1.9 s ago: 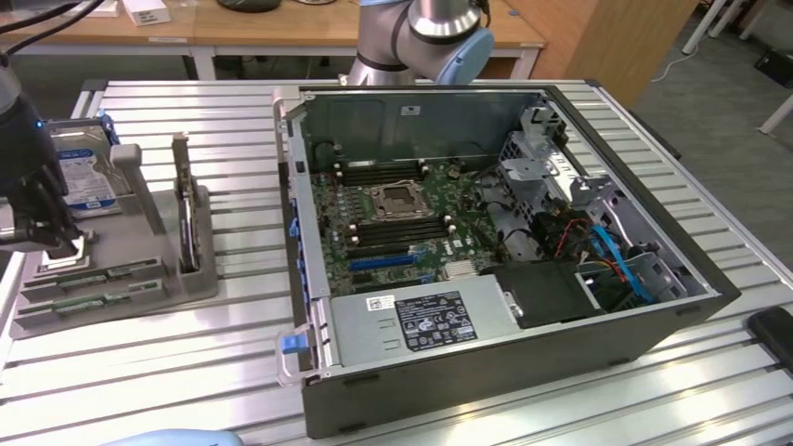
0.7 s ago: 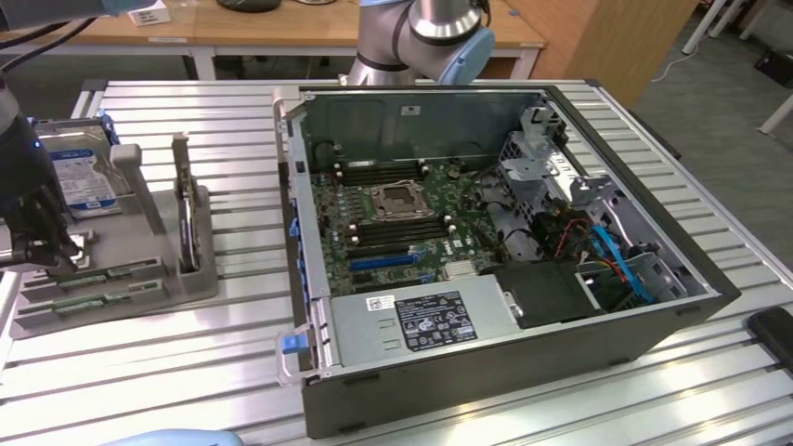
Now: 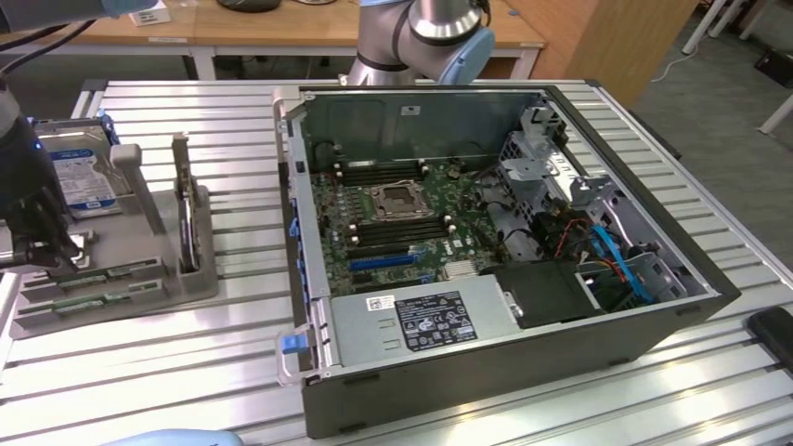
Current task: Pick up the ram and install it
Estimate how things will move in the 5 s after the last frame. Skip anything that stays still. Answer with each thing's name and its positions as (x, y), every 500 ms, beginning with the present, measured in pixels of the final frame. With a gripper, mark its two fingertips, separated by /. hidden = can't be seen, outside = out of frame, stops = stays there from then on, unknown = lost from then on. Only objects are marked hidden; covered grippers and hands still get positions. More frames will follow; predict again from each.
gripper: (64, 257)/(62, 273) (67, 260)/(65, 276) (70, 264)/(68, 279) (74, 267)/(72, 282) (76, 270)/(74, 285) (78, 273)/(76, 288) (80, 276)/(78, 291) (82, 278)/(80, 294) (84, 281)/(83, 296) stops

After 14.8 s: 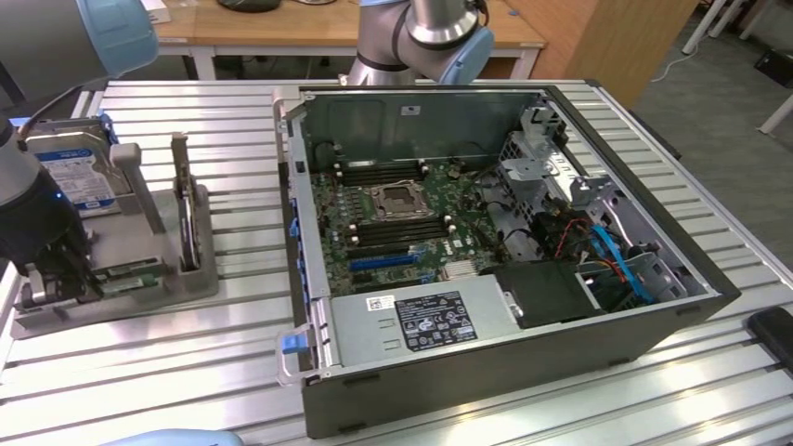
green RAM stick: (87, 292) (85, 291) (83, 288) (82, 286) (79, 283) (76, 281) (74, 278) (72, 275) (69, 271) stops
gripper: (90, 294)/(89, 297) (88, 292)/(88, 295) (87, 290)/(86, 293) (85, 287)/(84, 290) (83, 284)/(82, 287) (80, 281)/(80, 284) (78, 278)/(78, 281) (75, 275)/(75, 278) (72, 271)/(72, 274) (70, 268)/(70, 271) (68, 266)/(68, 269)

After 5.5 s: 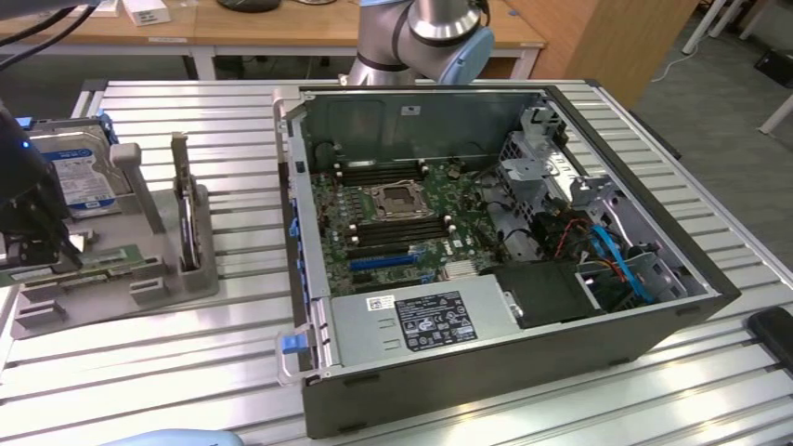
green RAM stick: (66, 265) (63, 263) (61, 260) (58, 257) (56, 255) (55, 253) (54, 251) (52, 246) (49, 240) (46, 233) (43, 227)
gripper: (67, 264)/(66, 267) (65, 261)/(64, 264) (63, 258)/(62, 261) (60, 255)/(59, 258) (58, 252)/(57, 255) (58, 252)/(57, 255) (57, 250)/(56, 253) (54, 245)/(53, 248) (48, 238)/(47, 241) (44, 231)/(42, 234) (39, 225)/(38, 228)

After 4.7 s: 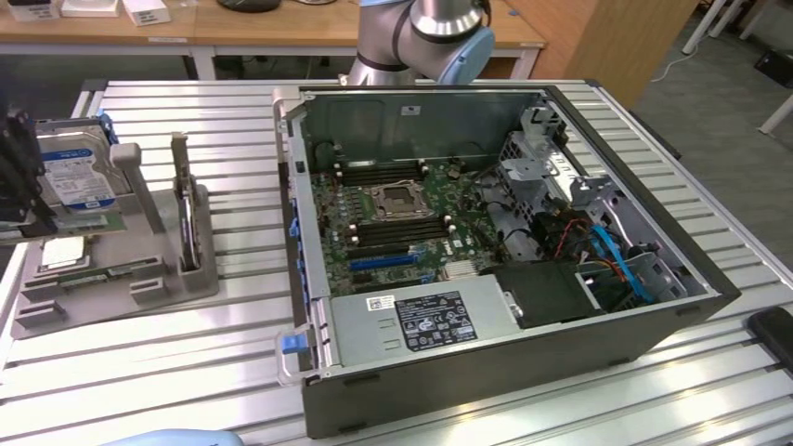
green RAM stick: (45, 230) (43, 225) (41, 221) (39, 218) (38, 217) (40, 216) (43, 214) (51, 211) (57, 209) (62, 208) (66, 207)
gripper: (42, 228)/(41, 232) (38, 223)/(37, 226) (35, 219)/(34, 222) (34, 216)/(33, 219) (34, 214)/(33, 217) (34, 214)/(33, 217) (40, 213)/(38, 216) (46, 211)/(45, 214) (54, 209)/(53, 212) (60, 208)/(59, 211) (63, 207)/(62, 210)

